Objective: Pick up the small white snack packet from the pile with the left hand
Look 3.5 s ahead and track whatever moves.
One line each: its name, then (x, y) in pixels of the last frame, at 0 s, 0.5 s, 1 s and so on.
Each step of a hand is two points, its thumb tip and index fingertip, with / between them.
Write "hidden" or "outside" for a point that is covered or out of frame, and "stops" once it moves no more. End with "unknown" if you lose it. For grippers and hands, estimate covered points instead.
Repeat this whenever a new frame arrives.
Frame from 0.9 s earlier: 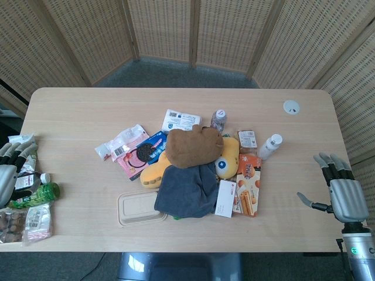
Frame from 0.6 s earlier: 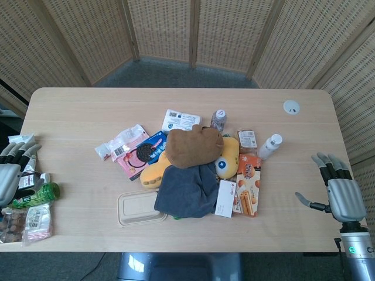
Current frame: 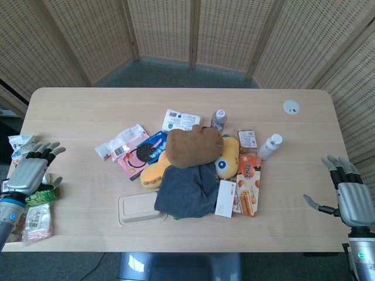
left robot hand: (62, 178)/(65, 149) (86, 169)/(90, 141) (99, 163)/(102, 138) (101, 161)/(101, 141) (98, 159)/(101, 140) (102, 159)/(102, 140) (102, 161)/(101, 143) (102, 155)/(104, 141)
right robot hand: (304, 195)/(323, 159) (313, 198)/(335, 162) (328, 201)/(352, 166) (331, 201)/(356, 166) (334, 201)/(360, 167) (338, 202)/(366, 168) (342, 202)/(371, 169) (342, 202)/(373, 169)

